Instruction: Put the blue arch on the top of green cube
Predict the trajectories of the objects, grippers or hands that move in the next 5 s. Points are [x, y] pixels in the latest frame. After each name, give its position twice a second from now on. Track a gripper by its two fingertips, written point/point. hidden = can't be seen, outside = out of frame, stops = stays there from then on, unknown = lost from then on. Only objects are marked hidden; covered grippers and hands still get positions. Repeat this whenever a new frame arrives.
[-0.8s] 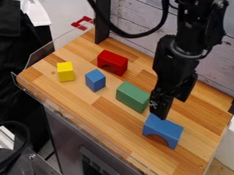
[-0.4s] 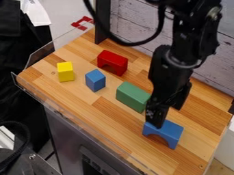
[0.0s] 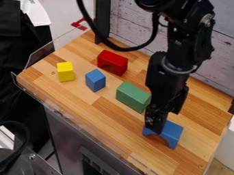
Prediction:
blue arch block: [163, 131] [163, 130] [163, 130] [170, 105] [165, 64] [148, 68] [143, 73] [138, 77] [136, 81] [136, 84] [137, 86]
black robot gripper: [154, 131]/[173, 112] [155, 135]/[171, 118] [156, 139]/[168, 123] [162, 113]/[174, 98] [157, 73]/[170, 58] [140, 76]/[152, 62] [135, 82]/[148, 67] [131, 85]/[143, 71] [128, 89]/[141, 75] [129, 92]/[141, 78] [127, 91]/[141, 76]

